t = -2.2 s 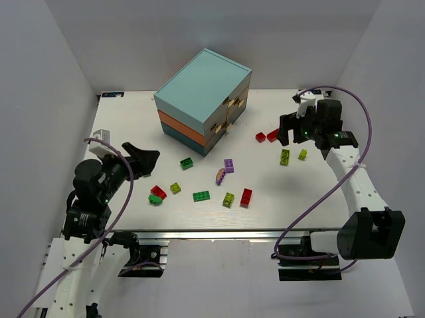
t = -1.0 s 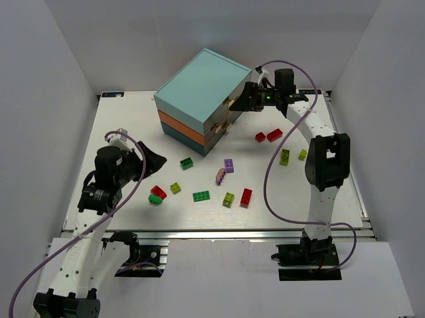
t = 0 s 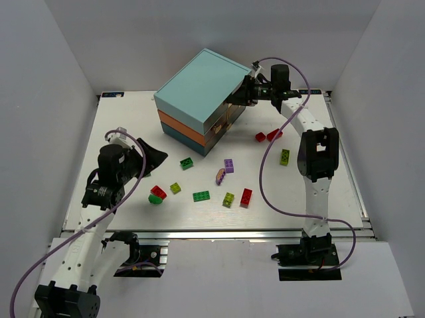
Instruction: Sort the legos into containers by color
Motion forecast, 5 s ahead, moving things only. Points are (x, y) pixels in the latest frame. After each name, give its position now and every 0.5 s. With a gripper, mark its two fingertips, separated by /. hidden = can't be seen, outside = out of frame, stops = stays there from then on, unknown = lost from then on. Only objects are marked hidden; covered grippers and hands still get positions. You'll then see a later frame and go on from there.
wide clear drawer: (211, 95) (211, 95) (219, 100) (229, 107) stops
small green brick: (146, 172) (146, 172) (146, 172) (146, 172) (146, 172) (147, 171) (150, 169) hidden hidden (230, 122) (230, 122)
robot's left gripper: (154, 162)/(166, 154) (155, 159)/(167, 151) (151, 161)/(164, 151) (152, 163)/(166, 152) (144, 166)/(158, 154) (139, 175)/(156, 170) (148, 168)/(155, 166) (188, 110)/(194, 110) (227, 115)/(234, 115) (222, 96)/(232, 95) (166, 152)/(179, 146)
robot's right gripper: (226, 101)/(231, 103) (226, 103)/(229, 104) (237, 109)/(240, 110) (244, 118)/(251, 117) (255, 133)/(263, 127) (264, 155)/(268, 144) (266, 157)/(268, 147) (263, 155)/(263, 155) (258, 156)/(259, 151) (260, 161)/(263, 148) (235, 198)/(226, 179)

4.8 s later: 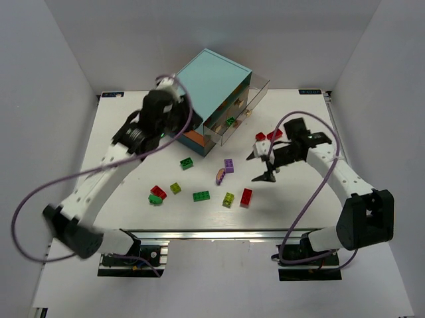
long flat green brick: (201, 196) (201, 196) (201, 196) (202, 192) (208, 168) (222, 115) (224, 119) (217, 124) stops
robot's left gripper: (193, 120)/(202, 118) (149, 184)/(162, 174) (145, 197)/(158, 185) (147, 205)/(159, 191) (150, 204)/(161, 188) (152, 202)/(163, 186) (151, 205)/(163, 189) (153, 201)/(161, 192) (150, 202)/(157, 193) (150, 203)/(156, 196) (151, 201)/(151, 201)
robot's right gripper: (251, 180)/(246, 160) (213, 208)/(204, 190) (201, 203)/(197, 188) (203, 199)/(201, 192) (204, 170)/(203, 162) (222, 101)/(226, 95) (223, 109)/(229, 99) (234, 108)/(241, 98) (236, 116)/(243, 107) stops

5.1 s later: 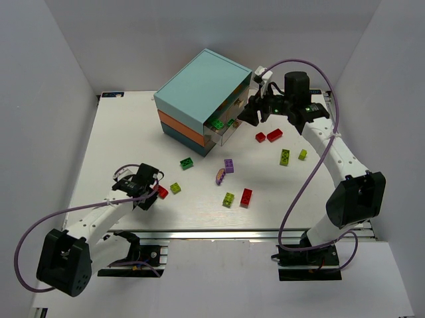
rounded green brick: hidden (151, 197) (150, 195) (151, 194) (148, 191) (169, 161) (213, 109) (223, 111) (216, 115) stops
robot's left gripper: (151, 201)/(151, 201) (142, 205)/(154, 190) (142, 200)/(150, 186) (148, 196)/(151, 189) (145, 193)/(149, 186) (165, 158)/(171, 153) (209, 103)/(215, 101) (221, 105)/(231, 104) (221, 96)/(222, 96) (149, 148)/(165, 139) (135, 182)/(149, 169)
robot's right gripper: (238, 116)/(244, 107) (237, 117)/(244, 108) (239, 117)/(246, 108) (243, 117)/(250, 108) (243, 117)/(250, 108) (243, 118)/(249, 110) (244, 119)/(250, 111) (251, 117)/(259, 109) (250, 129)/(254, 116) (210, 164)/(200, 145) (186, 177)/(177, 161)

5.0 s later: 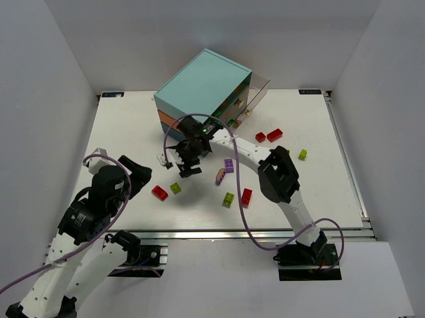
wide clear drawer: (229, 107) (229, 107) (229, 107) (229, 107) (229, 107) (229, 107) (229, 107) (229, 107) (229, 107) (221, 101) (212, 96)
square green brick: hidden hidden hidden hidden (198, 144) (222, 108) (228, 112) (228, 110) (228, 108) (225, 108) hidden
robot's left gripper: (135, 182)/(149, 169) (135, 188)/(148, 175) (135, 190)/(149, 177) (135, 195)/(149, 181) (143, 193)/(157, 180) (153, 189)/(168, 178) (154, 187)/(168, 176) (160, 180)/(163, 179) (158, 183)/(170, 175) (158, 185)/(170, 176) (158, 187)/(170, 177)
robot's right gripper: (186, 177)/(177, 161) (189, 174)/(182, 159) (185, 168)/(179, 156) (191, 174)/(187, 168) (189, 149)/(188, 139) (222, 106)/(226, 99) (226, 107)/(232, 98) (275, 87)/(275, 87) (264, 109)/(264, 109) (247, 98)/(249, 98) (232, 101)/(235, 101)

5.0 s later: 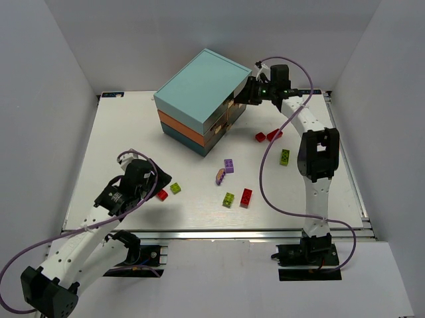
small clear drawer: (227, 97) (227, 97) (227, 97) (227, 97) (227, 97) (227, 97) (227, 97) (227, 97) (227, 97) (237, 102) (242, 105)
robot's right gripper: (232, 101)/(235, 101) (234, 106)/(241, 106) (237, 103)/(245, 102) (236, 106)/(243, 106) (239, 111)/(240, 111) (245, 108)/(252, 108) (237, 102)/(243, 102) (235, 102)/(240, 103) (236, 104)/(238, 104) (249, 111)/(252, 110) (250, 115)/(257, 114)

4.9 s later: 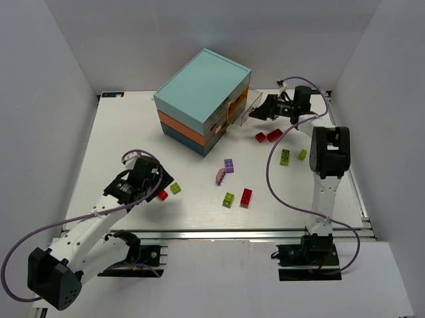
red brick: (159, 193) (159, 193) (157, 195) (169, 164) (217, 114) hidden hidden hidden (242, 111) stops
robot's left gripper: (158, 190)/(171, 179) (151, 201)/(166, 190) (150, 199)/(162, 191) (158, 181)/(165, 177) (219, 102)/(227, 103) (242, 97)/(249, 99) (244, 91)/(251, 94) (241, 95)/(256, 101) (244, 87)/(247, 87) (194, 142)/(208, 141) (184, 164)/(199, 162)
robot's right gripper: (250, 114)/(256, 113) (259, 127)/(267, 119) (262, 138)/(271, 128) (273, 129)/(275, 127) (279, 120)/(279, 120) (284, 118)/(284, 118) (284, 122)/(286, 121) (280, 126)/(291, 118) (281, 132)/(286, 118) (278, 142)/(274, 124) (272, 145)/(266, 130)

